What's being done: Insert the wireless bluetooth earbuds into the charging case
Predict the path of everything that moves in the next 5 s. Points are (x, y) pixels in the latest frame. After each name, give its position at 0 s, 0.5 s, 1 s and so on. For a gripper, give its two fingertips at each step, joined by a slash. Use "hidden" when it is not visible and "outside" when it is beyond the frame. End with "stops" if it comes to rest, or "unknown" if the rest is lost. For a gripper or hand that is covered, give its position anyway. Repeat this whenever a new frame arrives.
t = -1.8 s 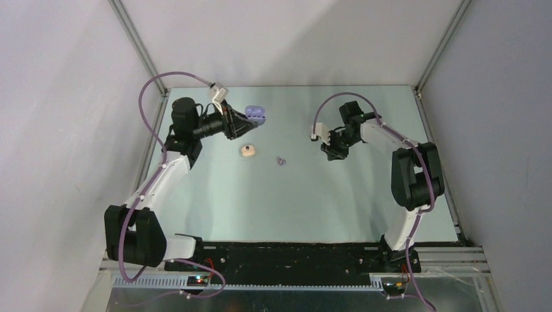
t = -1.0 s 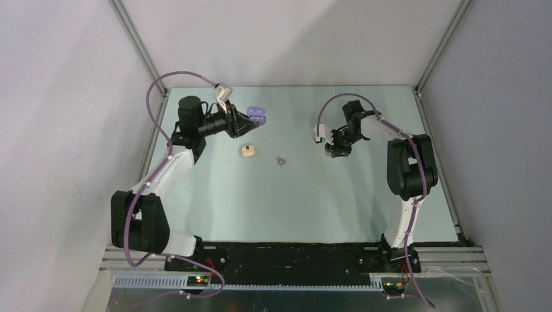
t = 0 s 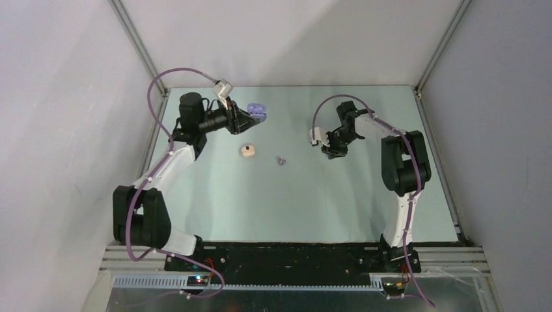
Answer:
purple earbud: hidden hidden hidden (323, 146) (323, 146) hidden (329, 144) hidden (322, 160) (319, 167) (318, 167)
robot's right gripper: (329, 158)/(328, 154) (329, 155)/(328, 150) (327, 143)/(327, 143) (321, 143)/(321, 142) (320, 143)/(320, 142) (321, 148)/(324, 146) (327, 143)/(329, 142) (330, 142)/(332, 141) (323, 167)/(323, 164) (323, 168)/(322, 165) (315, 166)/(317, 164)

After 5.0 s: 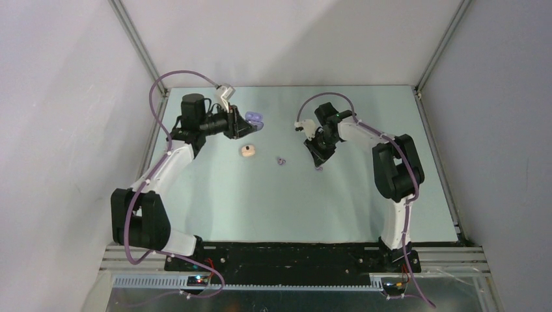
purple charging case: (254, 121) (254, 118) (254, 119) (254, 119) (253, 121) (249, 127) (242, 129) (239, 127) stops
robot's left gripper: (253, 126)/(256, 128) (253, 124)/(256, 126) (252, 125)/(256, 126) (252, 125)/(256, 126) (253, 126)/(256, 128) (249, 133)/(253, 135) (239, 134)/(243, 135) (237, 132)/(241, 133) stops
robot's right gripper: (316, 166)/(317, 164) (316, 165)/(317, 164) (318, 166)/(320, 164) (320, 164)/(320, 164) (317, 164)/(317, 164) (305, 170)/(307, 166) (280, 169)/(280, 164) (277, 164)/(277, 160) (279, 166)/(279, 163) (280, 164)/(279, 158) (281, 164)/(281, 164)

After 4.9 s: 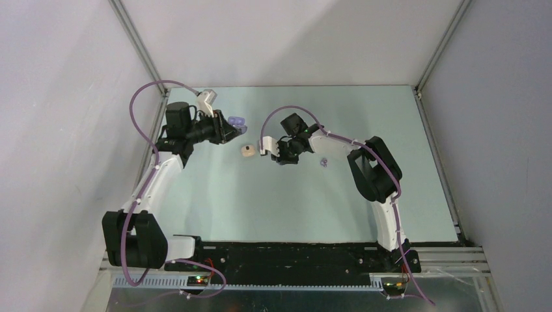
purple charging case: (237, 125) (237, 127) (237, 128) (237, 129) (237, 131) (236, 134) (234, 138) (234, 138) (233, 137) (241, 147) (254, 159)
purple earbud: (280, 161) hidden hidden hidden hidden hidden hidden hidden hidden (281, 139) (280, 155)
robot's left gripper: (236, 130)/(240, 131) (236, 131)/(240, 131) (236, 133)/(240, 134) (236, 133)/(240, 134) (237, 134)/(241, 135) (234, 139)/(238, 140) (233, 143)/(237, 144) (232, 143)/(236, 144) (232, 143)/(236, 144) (237, 151)/(240, 154) (253, 164)/(253, 170)
robot's right gripper: (281, 164)/(281, 163) (280, 165)/(279, 162) (279, 164)/(279, 160) (281, 155)/(281, 155) (286, 143)/(286, 142) (281, 160)/(282, 157) (280, 160)/(281, 156) (280, 153)/(280, 148) (280, 153)/(280, 153) (281, 137)/(281, 137) (282, 159)/(282, 159)

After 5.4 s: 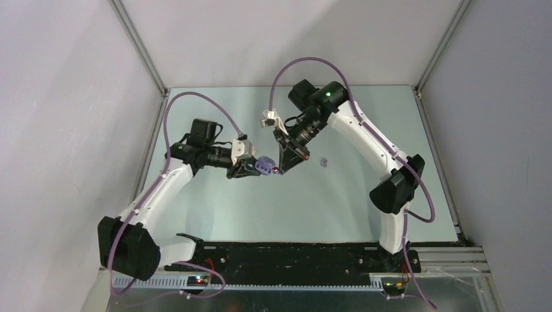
purple charging case: (265, 165) (262, 168) (261, 178) (259, 179) (258, 180) (256, 180) (256, 179) (255, 178) (257, 178) stops
purple earbud: (276, 170) (272, 177) (265, 181) (262, 182) (261, 182) hidden hidden hidden hidden (261, 179) (260, 177)
robot's left gripper: (261, 166)/(261, 173) (259, 167)/(258, 174) (258, 177)/(257, 184) stops
robot's right gripper: (280, 172)/(280, 172) (277, 179)/(277, 179) (270, 184)/(270, 184) (266, 184)/(266, 184) (264, 184)/(264, 184) (264, 183)/(264, 183) (262, 182)/(262, 182) (262, 181)/(262, 181) (264, 181)/(264, 181) (267, 180)/(267, 180) (267, 179)/(267, 178)

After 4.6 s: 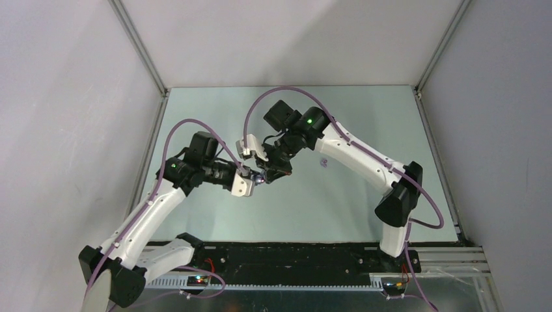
purple charging case: (260, 178) (259, 175) (262, 171) (266, 166) (272, 172) (274, 167) (274, 165) (272, 164) (272, 164) (274, 165) (276, 166)
purple earbud: (261, 179) (260, 176) (262, 172) (266, 167) (271, 175) (273, 170) (273, 168) (272, 165) (271, 165) (273, 166) (275, 168)
robot's left gripper: (260, 177)/(258, 184) (260, 175)/(258, 182) (262, 166)/(261, 173) (267, 163)/(267, 170) (271, 173)/(270, 180) (272, 167)/(272, 175) (273, 164)/(272, 172) (269, 160)/(270, 176) (267, 160)/(269, 175) (270, 162)/(271, 172) (272, 164)/(273, 172)
robot's right gripper: (267, 181)/(267, 181) (267, 179)/(267, 177) (268, 171)/(268, 167) (273, 166)/(273, 156) (293, 149)/(294, 135) (285, 169)/(284, 155) (279, 165)/(278, 158) stops

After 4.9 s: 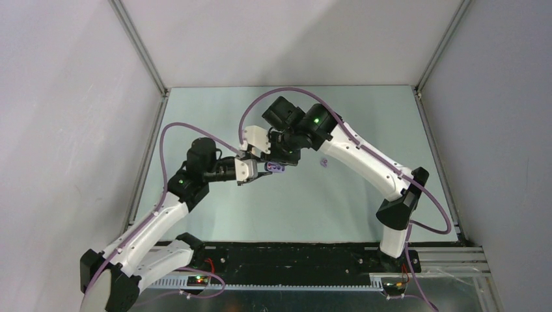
purple charging case: (275, 166) (279, 168) (273, 144) (265, 124) (258, 127) (258, 126) (259, 127) stops
purple earbud: (274, 168) (277, 170) (272, 148) (265, 128) (258, 130) (258, 129) (259, 130) stops
robot's left gripper: (272, 164)/(273, 172) (275, 168)/(276, 175) (277, 143)/(279, 150) (261, 128)/(264, 133) (254, 130)/(257, 135) (254, 130)/(257, 135) (255, 131)/(258, 136) stops
robot's right gripper: (282, 164)/(282, 158) (284, 164)/(284, 143) (327, 148)/(332, 136) (323, 155)/(324, 150) (317, 162)/(319, 157) (321, 161)/(322, 156) (324, 163)/(325, 159) stops

